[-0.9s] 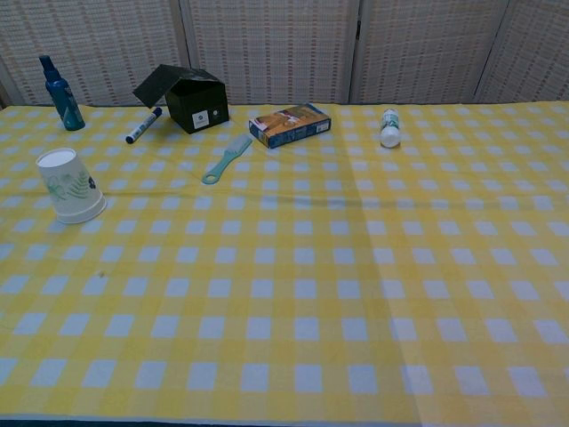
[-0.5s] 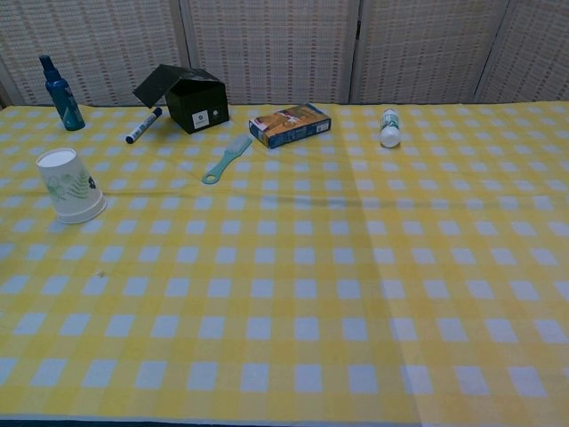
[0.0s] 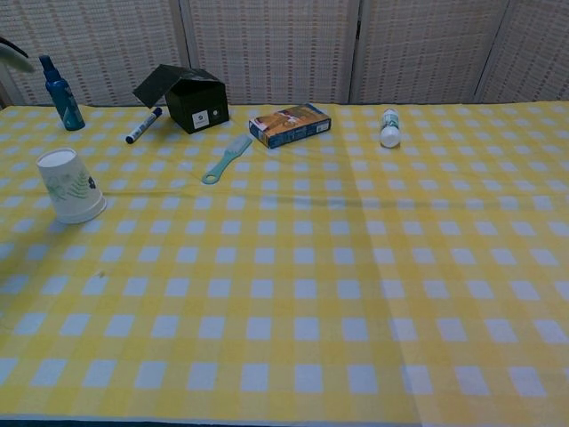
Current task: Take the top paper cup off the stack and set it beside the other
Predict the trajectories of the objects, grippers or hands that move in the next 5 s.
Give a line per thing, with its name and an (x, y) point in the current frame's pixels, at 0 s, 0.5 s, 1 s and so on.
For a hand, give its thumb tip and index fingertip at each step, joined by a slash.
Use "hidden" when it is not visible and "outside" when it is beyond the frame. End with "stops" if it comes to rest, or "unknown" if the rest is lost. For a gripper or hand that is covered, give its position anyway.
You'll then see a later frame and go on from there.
white paper cup with green leaf print: (69, 183) (69, 183) (69, 183) (69, 183) (69, 183) (69, 183) (69, 183) (69, 183) (59, 164) (29, 136) (0, 130)
five-fingered robot hand: (0, 125)/(34, 71) (17, 146)/(85, 98) (23, 159)/(84, 120) (31, 169)/(86, 136) (28, 176)/(80, 145) (33, 177)/(76, 151) (39, 174)/(77, 151) (42, 173)/(74, 152) (29, 153)/(63, 132) (11, 124)/(32, 101) (0, 118)/(0, 94)

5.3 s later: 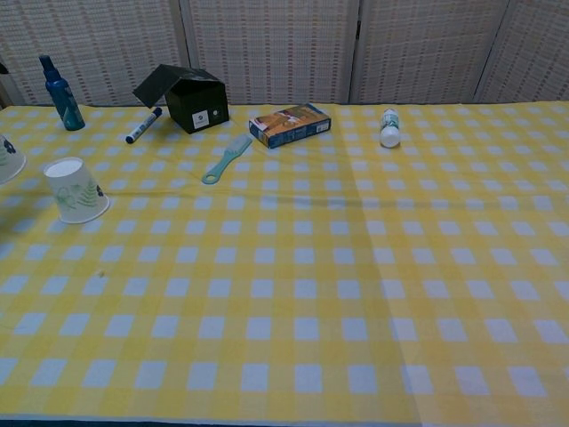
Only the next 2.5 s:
white paper cup with green leaf print: (0, 150) (10, 182) (20, 183) (24, 188) stops
five-fingered robot hand: (0, 141)/(0, 117) (0, 173)/(10, 150) (0, 175)/(21, 154) (0, 173)/(37, 146) (0, 147)/(38, 99) outside

